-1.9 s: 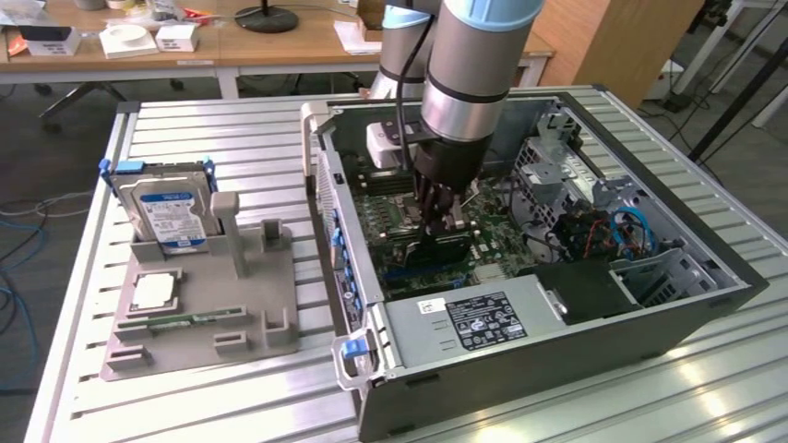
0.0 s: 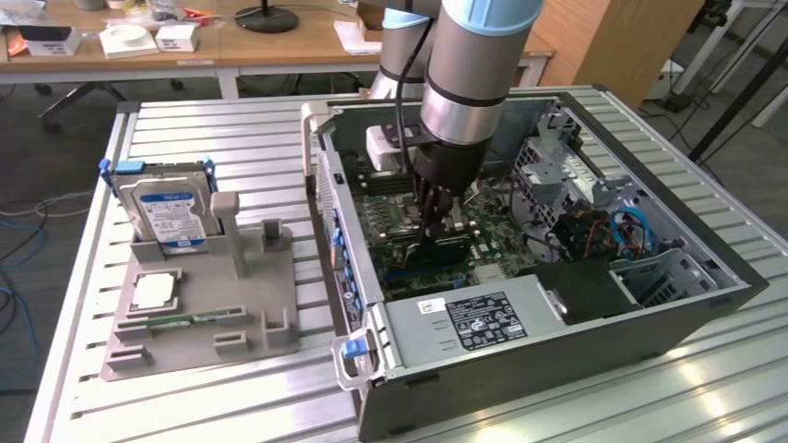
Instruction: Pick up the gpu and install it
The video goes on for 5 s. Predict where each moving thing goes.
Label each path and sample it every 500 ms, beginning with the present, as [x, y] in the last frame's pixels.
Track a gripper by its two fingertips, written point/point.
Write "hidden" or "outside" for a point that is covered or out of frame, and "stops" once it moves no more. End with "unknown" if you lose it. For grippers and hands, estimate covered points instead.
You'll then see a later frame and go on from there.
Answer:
gripper: [424, 243]/[424, 243] [424, 243]/[424, 243] [424, 243]/[424, 243] [424, 243]/[424, 243] [425, 240]/[425, 240] [426, 236]/[426, 236] [427, 229]/[427, 229] [430, 220]/[430, 221] [432, 211]/[432, 211] [434, 202]/[434, 202] [436, 195]/[436, 195]

